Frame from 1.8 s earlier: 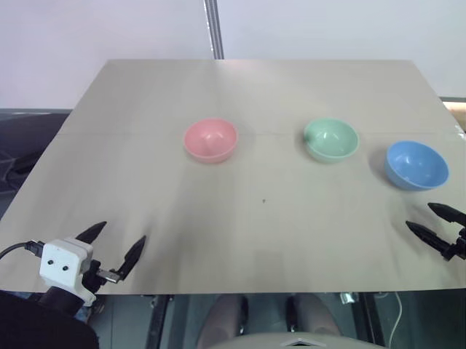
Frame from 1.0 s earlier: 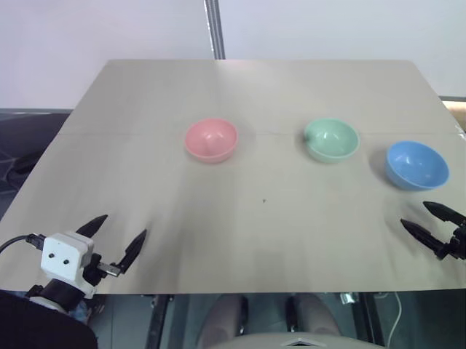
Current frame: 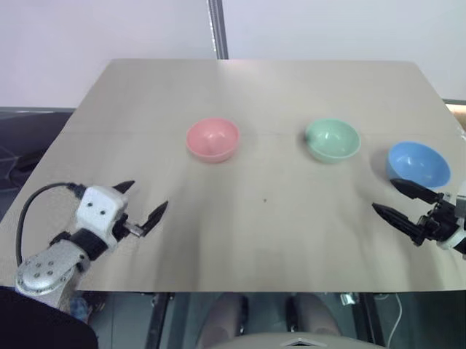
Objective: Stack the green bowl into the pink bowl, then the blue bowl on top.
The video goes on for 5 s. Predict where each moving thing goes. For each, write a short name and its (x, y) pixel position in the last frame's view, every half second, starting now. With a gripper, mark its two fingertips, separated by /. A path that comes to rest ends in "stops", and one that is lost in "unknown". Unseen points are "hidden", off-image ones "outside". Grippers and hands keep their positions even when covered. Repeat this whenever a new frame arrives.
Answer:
pink bowl: (211, 140) (211, 140) (216, 139) (221, 138) (250, 144) (270, 165) (262, 180) (260, 183) stops
left gripper: (135, 181)/(168, 201) (163, 135)/(182, 165) (186, 141)/(200, 164) (208, 148)/(217, 163) (243, 163)/(247, 173) (256, 187)/(255, 195) (255, 190)/(245, 205) (246, 172)/(234, 199) (194, 135)/(201, 160) (147, 151)/(160, 172) (150, 168)/(161, 189)
right gripper: (390, 180)/(372, 204) (377, 174)/(358, 197) (376, 175)/(358, 199) (375, 176)/(358, 200) (374, 176)/(358, 201) (374, 176)/(356, 202) (374, 175)/(356, 201) (374, 176)/(357, 201) (378, 175)/(361, 201) (373, 172)/(356, 198) (364, 146)/(348, 176)

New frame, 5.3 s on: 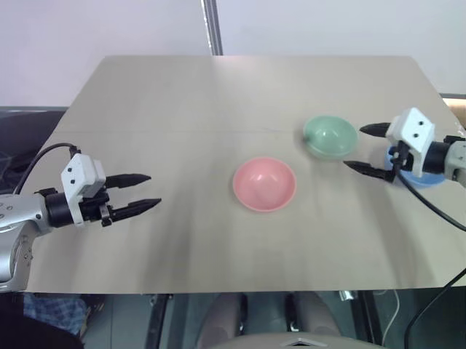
green bowl: (331, 140) (330, 135) (338, 136) (328, 140) (327, 140) (328, 140) (329, 141) (287, 150) (268, 171) (257, 179) (258, 178)
left gripper: (151, 177)/(162, 199) (158, 172)/(167, 194) (158, 172)/(168, 195) (160, 170)/(170, 194) (160, 170)/(170, 194) (160, 172)/(170, 195) (160, 174)/(170, 197) (160, 172)/(170, 196) (165, 169)/(173, 193) stops
right gripper: (359, 129)/(343, 162) (333, 143)/(319, 169) (324, 148)/(320, 156) (313, 145)/(312, 148) (315, 147)/(310, 155) (325, 148)/(315, 167) (320, 157)/(312, 166) (288, 176)/(282, 187) (268, 197)/(271, 207) (261, 187)/(268, 209) (310, 150)/(311, 174)

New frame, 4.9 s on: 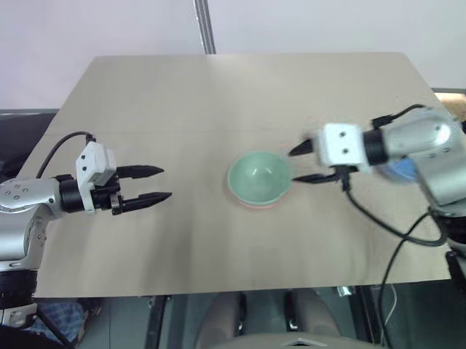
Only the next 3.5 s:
blue bowl: (414, 162) (411, 160) (408, 154) (413, 152) (400, 142) (323, 117) (295, 142) (266, 167)
left gripper: (164, 170)/(172, 193) (165, 165)/(173, 189) (167, 159)/(175, 184) (166, 153)/(174, 178) (164, 149)/(173, 175) (162, 150)/(172, 176) (162, 153)/(171, 178) (162, 155)/(170, 180)
right gripper: (288, 153)/(292, 180) (368, 144)/(360, 161) (392, 150)/(382, 165) (396, 161)/(389, 174) (379, 156)/(376, 163) (316, 138)/(311, 145) (292, 141)/(287, 164) (268, 145)/(263, 182)

